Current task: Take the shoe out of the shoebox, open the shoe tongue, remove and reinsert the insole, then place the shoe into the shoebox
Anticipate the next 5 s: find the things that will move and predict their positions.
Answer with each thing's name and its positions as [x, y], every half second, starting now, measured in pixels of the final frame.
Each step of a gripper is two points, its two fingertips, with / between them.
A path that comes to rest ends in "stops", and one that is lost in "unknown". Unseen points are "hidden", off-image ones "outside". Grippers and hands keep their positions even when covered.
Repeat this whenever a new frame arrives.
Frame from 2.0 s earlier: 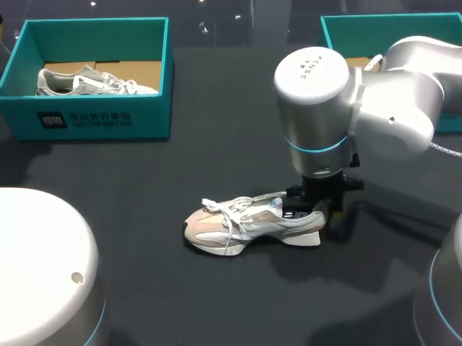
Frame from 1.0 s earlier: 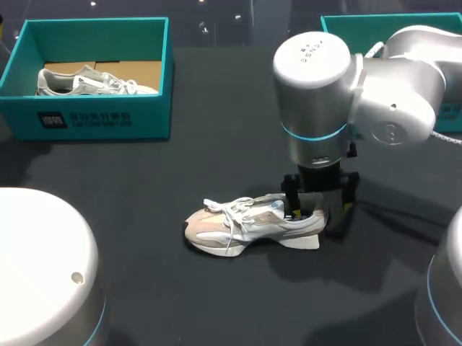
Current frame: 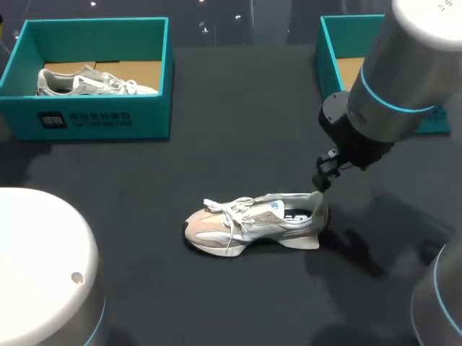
robot's right gripper: [319, 190]/[356, 169] [347, 199]/[369, 170] [364, 203]/[375, 170] [376, 212]/[382, 176] [383, 217]/[385, 179] [388, 216]/[388, 179] [388, 227]/[385, 191] [379, 231]/[376, 196] [358, 236]/[358, 201] [336, 238]/[338, 203] [321, 238]/[321, 203]

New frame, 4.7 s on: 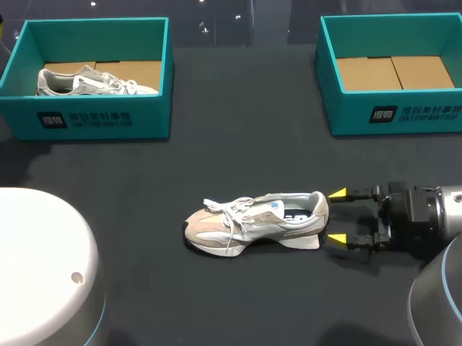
robot's left gripper: outside outside outside outside outside outside outside outside [27, 64]/outside [44, 69]/[13, 93] [51, 77]/[27, 105]
robot's right gripper: [329, 238]/[330, 203] [317, 239]/[317, 204] [307, 239]/[305, 205] [299, 242]/[297, 209] [294, 239]/[292, 210] [292, 240]/[291, 210] stops

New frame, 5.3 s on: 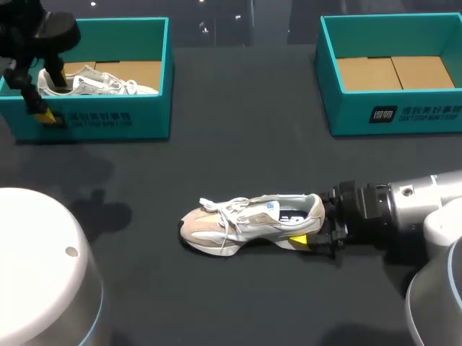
robot's left gripper: [62, 90]/[51, 121] [94, 126]/[110, 157] [126, 142]/[159, 158] [135, 139]/[172, 149] [176, 168]/[223, 172] [202, 174]/[249, 178] [218, 185]/[263, 185] [236, 192]/[280, 193] [247, 201]/[288, 203] [247, 208]/[286, 213] [249, 214]/[276, 219]

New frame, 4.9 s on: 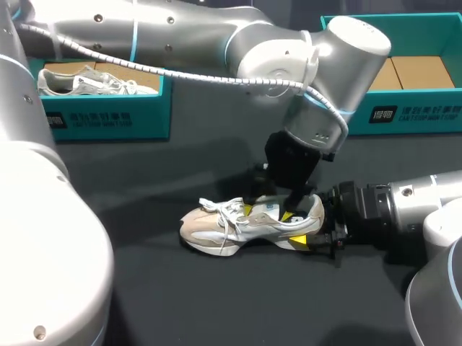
robot's left gripper: [248, 214]/[278, 219] [250, 208]/[270, 213] [259, 209]/[261, 209] [241, 200]/[242, 200] [207, 209]/[209, 209] [194, 218]/[196, 218] [180, 218]/[196, 218] [175, 174]/[217, 181] [206, 149]/[239, 164] [237, 153]/[244, 161] [250, 157]/[250, 157]

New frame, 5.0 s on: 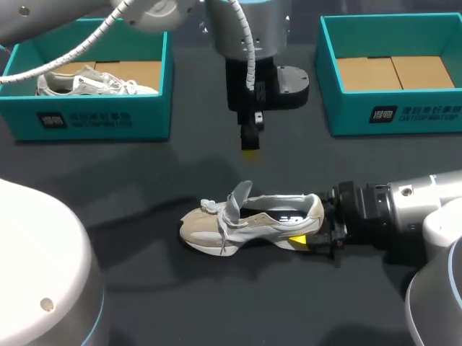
robot's left gripper: [250, 157]/[250, 157] [268, 178]/[268, 179] [268, 179]/[268, 179] [272, 200]/[272, 200] [273, 210]/[273, 210] [270, 217]/[270, 217] [265, 225]/[265, 226] [267, 229]/[267, 232] [271, 224]/[271, 236] [272, 219]/[272, 231] [271, 219]/[271, 223]

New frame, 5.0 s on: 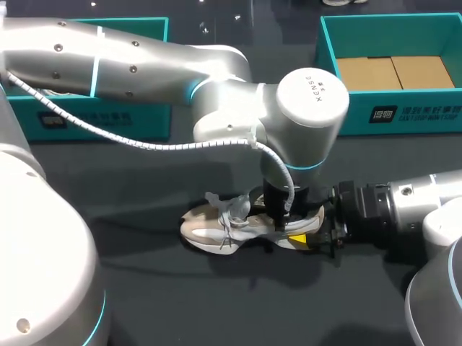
black and blue insole: [255, 226] [253, 220] [252, 215] [251, 211] [254, 208] [262, 205] [270, 204] [271, 206] [271, 206] [271, 206] [280, 200]
robot's left gripper: [271, 219]/[271, 223] [265, 218]/[266, 219] [261, 211]/[261, 212] [261, 207]/[261, 208] [260, 203]/[261, 204] [267, 196]/[267, 197] [282, 193]/[283, 198] [284, 185]/[292, 216] [287, 187]/[293, 214] [287, 193]/[291, 211] [289, 197]/[292, 208]

